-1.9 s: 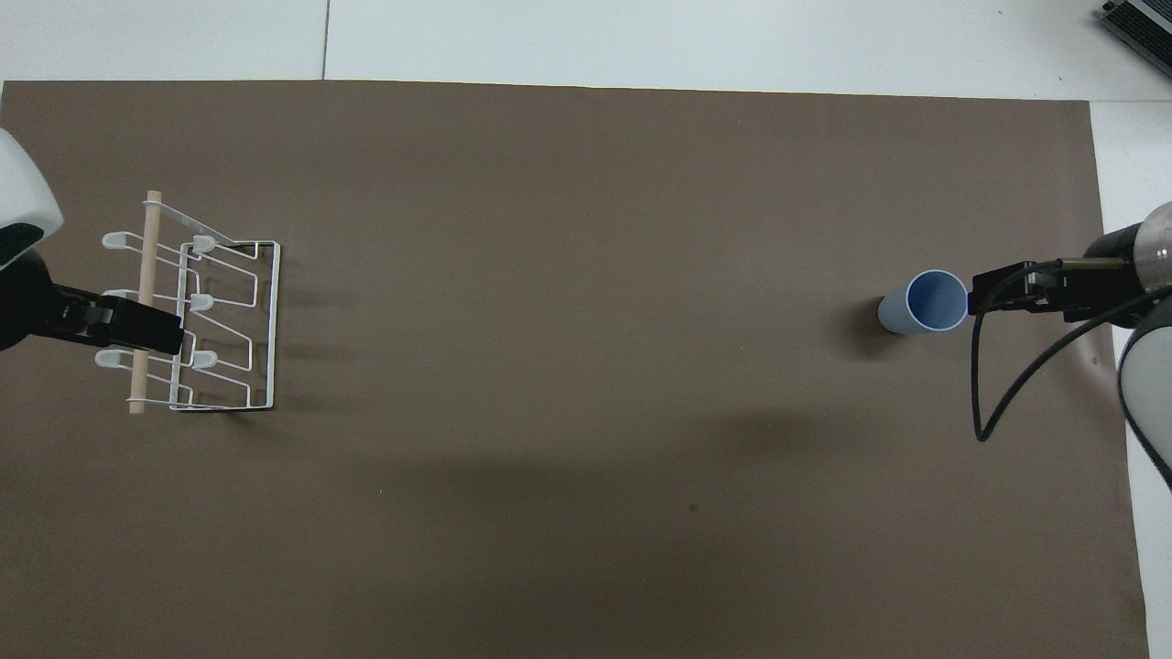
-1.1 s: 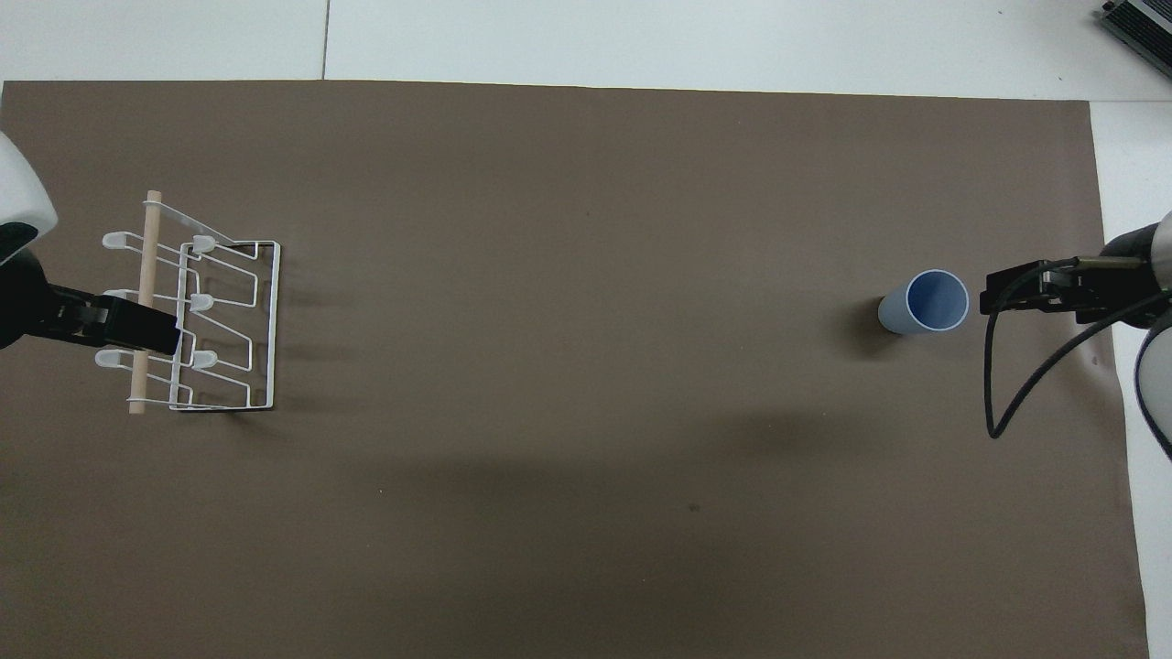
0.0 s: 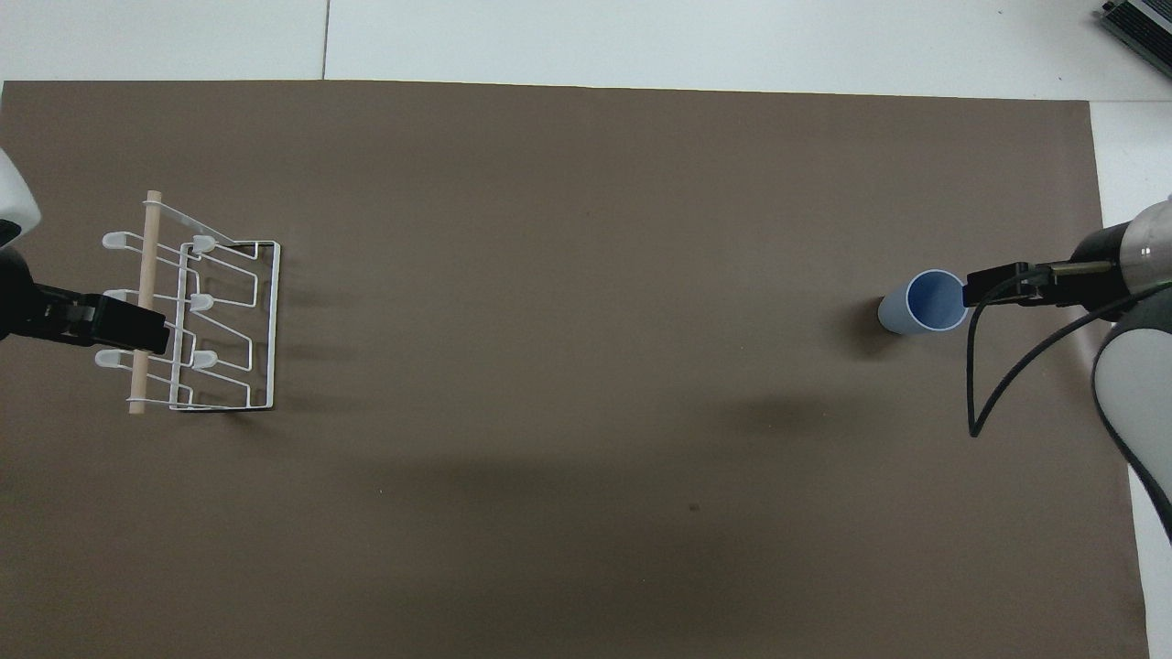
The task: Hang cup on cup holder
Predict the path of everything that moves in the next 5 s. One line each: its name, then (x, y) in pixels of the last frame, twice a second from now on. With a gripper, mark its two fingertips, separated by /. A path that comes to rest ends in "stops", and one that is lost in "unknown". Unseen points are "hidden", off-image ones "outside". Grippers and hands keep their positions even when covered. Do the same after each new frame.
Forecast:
blue plastic cup: (923, 304) (923, 304) (923, 304) (923, 304) (923, 304) (923, 304) (923, 304) (921, 299) (926, 290) (936, 247) (899, 234)
robot's right gripper: (1057, 295)/(970, 295) (1011, 317)/(931, 319) (978, 311)/(902, 314) (939, 283)/(869, 287) (921, 292)/(854, 297) (913, 302)/(848, 307) (911, 299)/(855, 303) (900, 292)/(895, 293) (905, 289)/(902, 290) (911, 253)/(907, 254) (897, 232)/(892, 233)

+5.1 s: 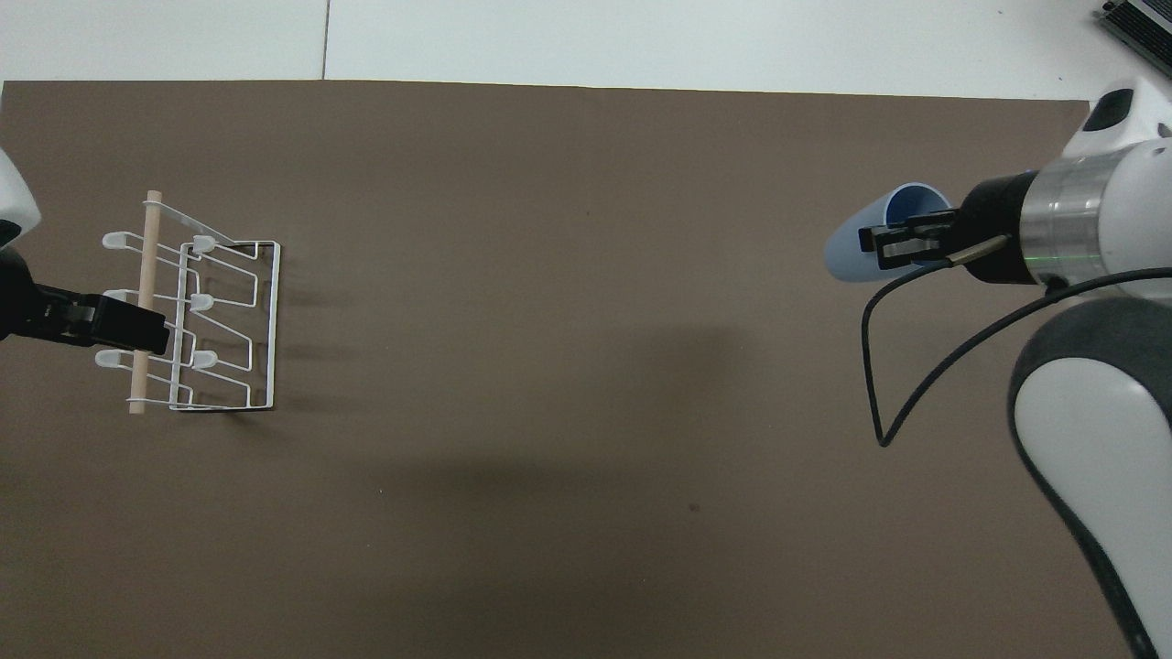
blue plastic cup: (888, 232) (744, 266) (599, 289) (448, 311) (423, 304) (402, 304) (405, 300) (413, 298) (412, 298) (405, 292) (405, 291)
robot's left gripper: (154, 339)/(47, 327) (165, 343)/(69, 309) (237, 334)/(180, 264) (302, 360)/(273, 269) (350, 375)/(333, 276) (370, 373)/(353, 273) (383, 369)/(363, 269) (400, 362)/(375, 265) (405, 356)/(377, 261) (389, 347)/(360, 251) (390, 345)/(353, 252)
robot's right gripper: (872, 236)/(868, 237) (720, 276)/(716, 278) (547, 296)/(542, 296) (439, 296)/(434, 294) (413, 267)/(409, 264) (394, 275)/(390, 272) (396, 274)/(392, 271) (404, 272)/(400, 269) (406, 269)/(402, 266) (400, 262)/(396, 258) (399, 260)/(394, 257)

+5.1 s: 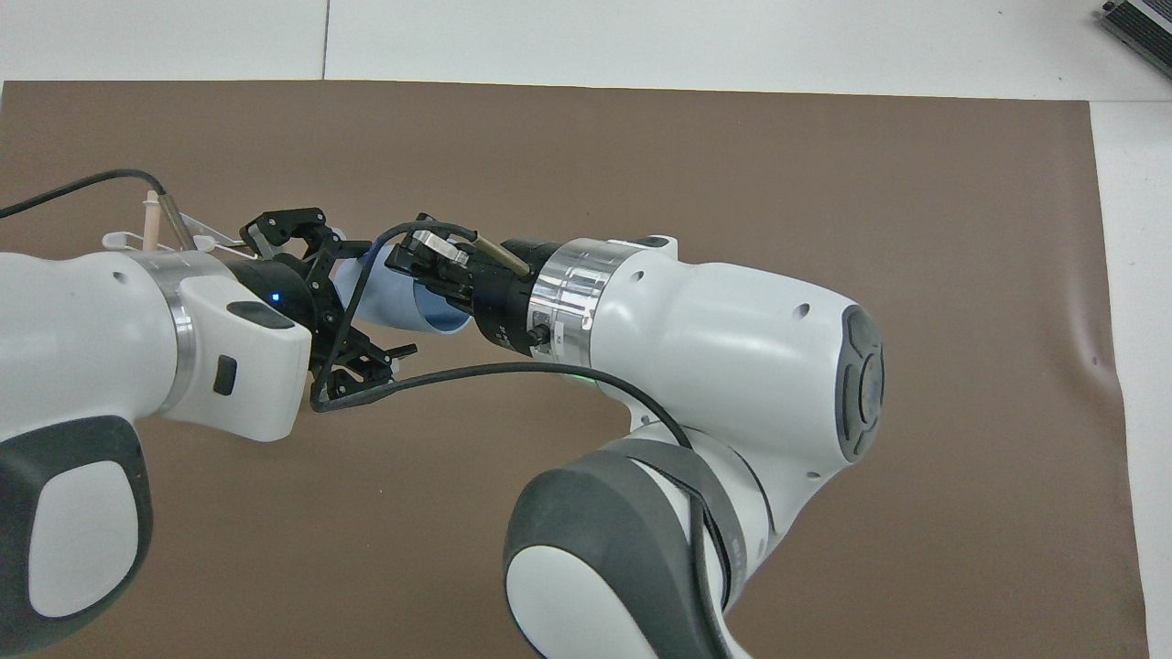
blue plastic cup: (405, 291) (405, 291) (407, 289) (407, 289) (405, 293) (410, 296) (408, 298) (398, 306) (340, 315) (255, 288) (137, 251)
robot's left gripper: (400, 344)/(361, 251) (419, 333)/(381, 242) (422, 327)/(391, 245) (421, 328)/(391, 248) (420, 331)/(390, 251) (420, 336)/(393, 263) (419, 338)/(391, 266) (398, 347)/(372, 275) (336, 369)/(318, 297) (226, 327)/(211, 251) (143, 296)/(140, 220)
robot's right gripper: (399, 260)/(395, 257) (399, 261)/(394, 258) (398, 262)/(394, 258) (398, 263)/(394, 260) (397, 265)/(393, 262) (405, 267)/(386, 253) (417, 276)/(378, 245) (460, 284)/(394, 243) (493, 273)/(420, 232) (580, 240)/(503, 237) (668, 225)/(587, 253)

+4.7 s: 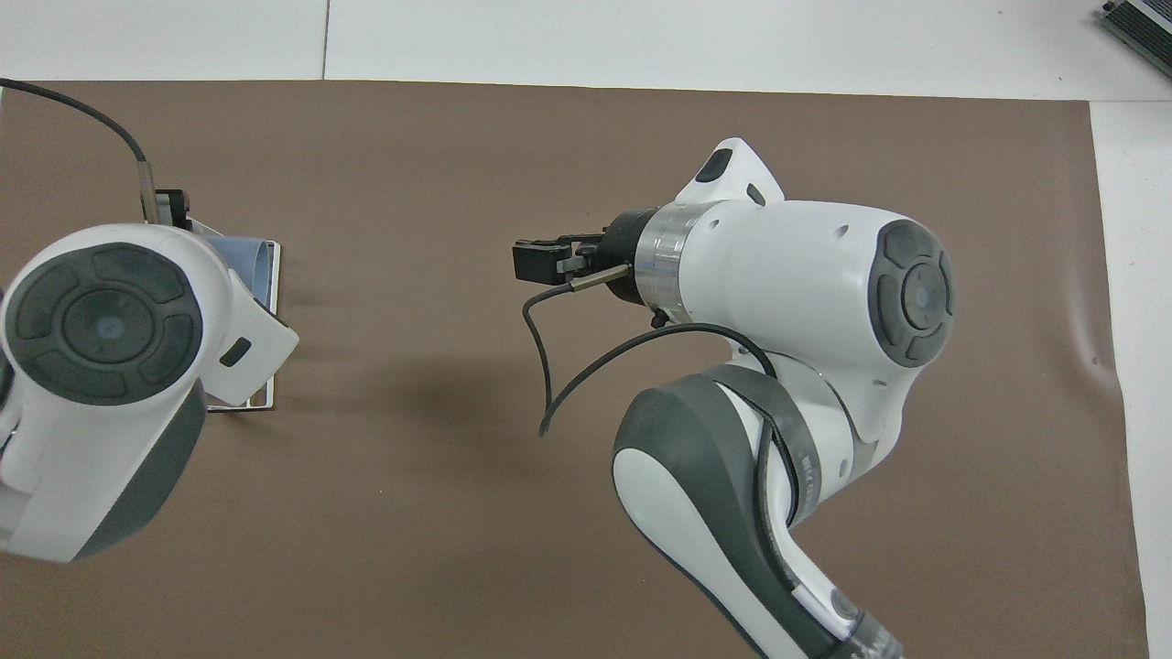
blue plastic cup: (223, 275) (89, 238) (30, 191) (100, 171) (139, 159) (154, 153) (151, 156) (145, 169) (141, 187) (136, 203) (164, 225)
robot's left gripper: (190, 312)/(179, 235) (99, 279)/(97, 200) (33, 240)/(40, 160) (93, 213)/(112, 141) (132, 193)/(158, 131) (137, 183)/(167, 122) (138, 187)/(170, 127) (124, 204)/(149, 141) (124, 225)/(144, 162) (104, 236)/(122, 172) (129, 252)/(152, 192)
robot's right gripper: (600, 237)/(521, 249) (728, 217)/(643, 250) (910, 221)/(816, 241) (1009, 241)/(916, 245) (1044, 267)/(952, 266) (1068, 289)/(974, 289) (1084, 296)/(990, 295) stops

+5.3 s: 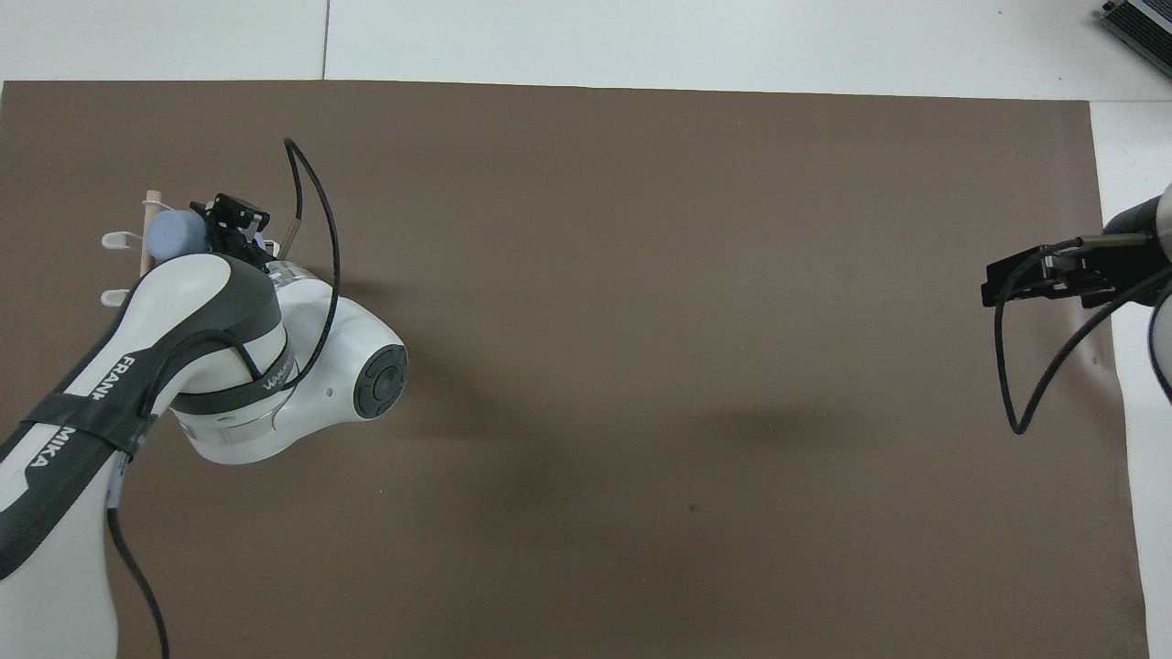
blue plastic cup: (194, 240) hidden hidden hidden (232, 264) (229, 264) (230, 264) (231, 264) hidden (231, 264) (231, 264)
robot's left gripper: (169, 265)/(191, 209) (143, 257)/(164, 184) (124, 263)/(108, 182) (124, 263)/(108, 182) (133, 269)/(107, 188) (136, 274)/(103, 196) (136, 274)/(103, 196) (145, 284)/(109, 206) (167, 295)/(151, 213) (169, 313)/(133, 233) (215, 348)/(132, 299)

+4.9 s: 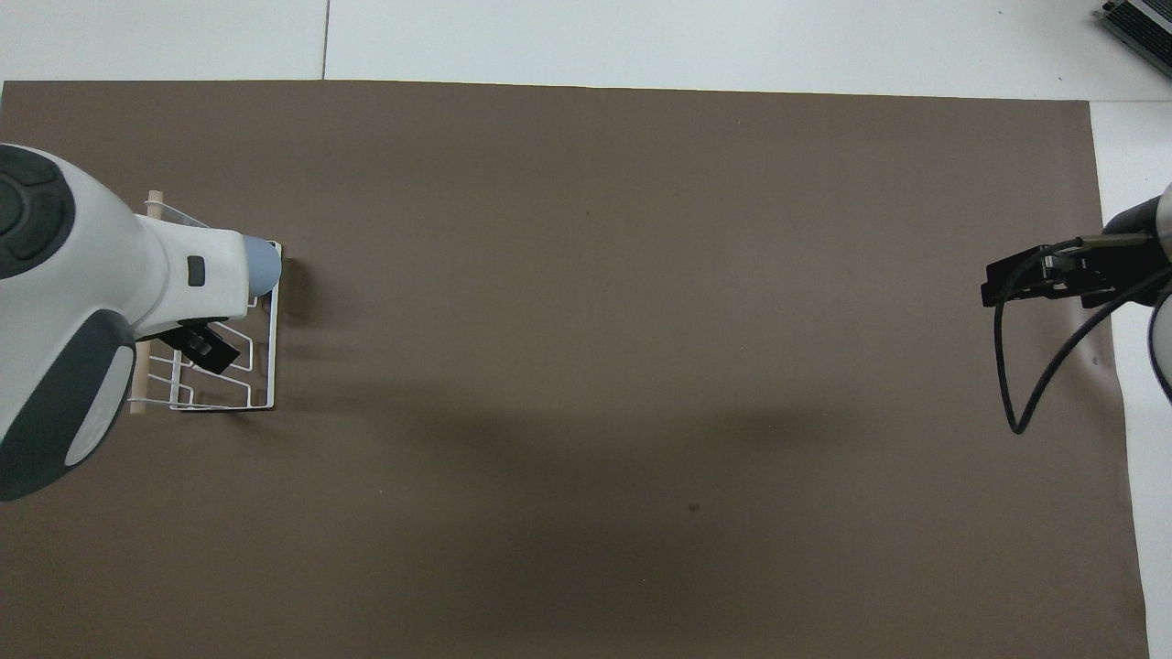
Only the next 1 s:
robot's left gripper: (207, 342)/(131, 283) (206, 344)/(113, 333) (171, 335)/(76, 333)

